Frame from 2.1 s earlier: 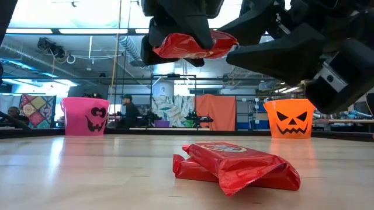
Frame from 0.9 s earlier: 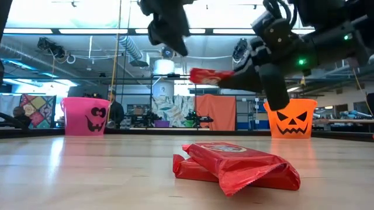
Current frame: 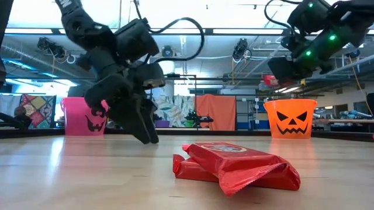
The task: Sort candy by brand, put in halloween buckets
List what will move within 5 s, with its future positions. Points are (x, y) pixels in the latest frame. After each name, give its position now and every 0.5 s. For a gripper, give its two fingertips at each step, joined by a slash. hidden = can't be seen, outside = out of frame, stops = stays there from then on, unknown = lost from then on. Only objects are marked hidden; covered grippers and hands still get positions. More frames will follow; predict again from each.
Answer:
red KitKat bar: (235, 173) (235, 173) (235, 173) (235, 173) (242, 173) (253, 172) (266, 159) (290, 95) (287, 115) (290, 162) (290, 162)
red KitKat bar: (235, 163) (235, 163) (235, 163) (235, 163) (230, 171) (222, 185) (215, 195) stops
robot's left gripper: (156, 144)/(148, 143) (179, 122)/(168, 118) (195, 102)/(184, 100) (202, 93)/(192, 81) (219, 113)/(194, 106) (223, 171)/(179, 176) (225, 168)/(211, 171) (263, 97)/(260, 84) (272, 69)/(273, 48) (261, 88)/(261, 66) (228, 146)/(229, 130)
robot's right gripper: (279, 83)/(282, 83) (286, 90)/(294, 90) (256, 64)/(259, 71) (262, 65)/(262, 76) (286, 77)/(280, 93) (318, 60)/(304, 83) (320, 58)/(306, 81) (338, 77)/(313, 91) (320, 77)/(295, 68) (307, 50)/(285, 54) (314, 138)/(269, 133)

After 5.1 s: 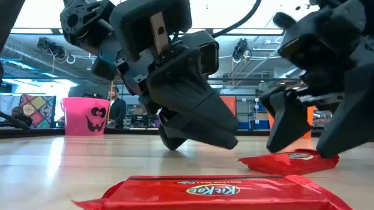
red KitKat bar: (290, 162) (295, 161) (302, 147) (289, 98) (292, 77) hidden hidden hidden hidden hidden hidden
red KitKat bar: hidden hidden hidden hidden hidden hidden hidden hidden hidden (369, 138) (317, 105)
robot's left gripper: (230, 144)/(231, 127) (239, 109)/(241, 92) (247, 98)/(249, 83) (236, 116)/(237, 105) (227, 135)/(230, 131) stops
robot's right gripper: (323, 153)/(272, 149) (333, 176)/(289, 166) (328, 140)/(303, 139) (303, 94)/(296, 93) (292, 68)/(298, 67) (286, 78)/(296, 78) (298, 91)/(303, 97) outside outside outside (320, 113)/(318, 111)

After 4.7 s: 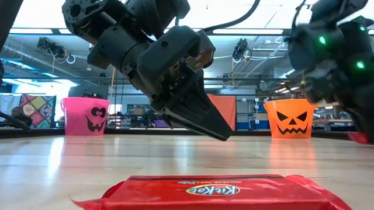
red KitKat bar: (361, 138) (287, 83) (279, 85) hidden hidden hidden hidden hidden hidden hidden hidden
robot's left gripper: (226, 136)/(229, 133) (226, 136)/(230, 132) (226, 136)/(230, 132) (215, 147)/(219, 144) (215, 148)/(218, 145) (214, 148)/(217, 145) (225, 134)/(229, 129) (227, 132)/(230, 126) (243, 109)/(246, 103) (250, 95)/(253, 91) (235, 117)/(237, 117)
robot's right gripper: outside (283, 85)/(286, 84) (272, 75)/(277, 74) (279, 93)/(291, 92) (289, 75)/(296, 81) outside outside outside (366, 123)/(365, 123) (278, 83)/(281, 83) (272, 86)/(275, 85)

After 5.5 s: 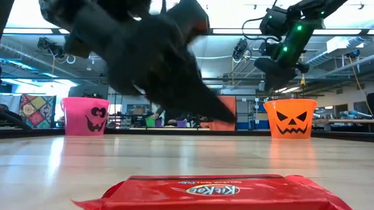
red KitKat bar: (215, 195) (215, 195) (215, 195) (217, 197) (267, 153) (291, 100) (286, 65) (284, 69) (281, 73) (282, 77) (283, 81)
robot's left gripper: (231, 120)/(233, 120) (203, 86)/(174, 65) (196, 139)/(168, 150) (194, 206)/outside (218, 190)/(218, 193) (255, 111)/(258, 110) (251, 98)/(254, 96) (245, 106)/(248, 105) (254, 96)/(257, 94) (250, 91)/(253, 89) (210, 71)/(214, 65)
robot's right gripper: (267, 90)/(276, 89) (248, 73)/(254, 76) (251, 39)/(253, 49) (256, 34)/(257, 46) (263, 29)/(262, 41) (293, 67)/(278, 77) (289, 43)/(265, 61) (294, 47)/(271, 62) (275, 68)/(265, 75) (265, 70)/(264, 72) (254, 69)/(256, 69)

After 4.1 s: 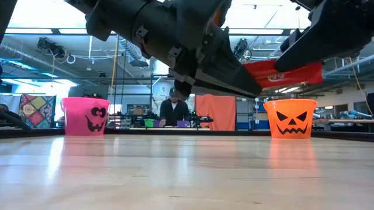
red KitKat bar: (280, 73) (282, 78) (284, 82) (285, 86) hidden hidden hidden hidden hidden hidden hidden
robot's left gripper: (256, 92)/(259, 89) (238, 95)/(242, 92) (209, 64)/(212, 57) (189, 72)/(192, 66) (179, 64)/(180, 57) (150, 53)/(150, 48) (132, 34)/(129, 26) (117, 34)/(115, 27) (106, 39)/(104, 30) (103, 44)/(102, 41) (100, 45)/(99, 44)
robot's right gripper: (275, 69)/(267, 75) (257, 68)/(256, 69) (259, 74)/(261, 73) (282, 84)/(285, 84) (281, 94)/(290, 91) (251, 58)/(255, 63) (261, 10)/(261, 10) outside (308, 4)/(308, 4) (303, 29)/(303, 29) (303, 36)/(303, 37)

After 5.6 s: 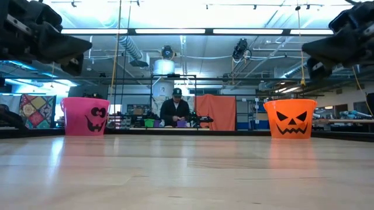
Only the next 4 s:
robot's left gripper: (90, 46)/(90, 46) (95, 58)/(94, 58) stops

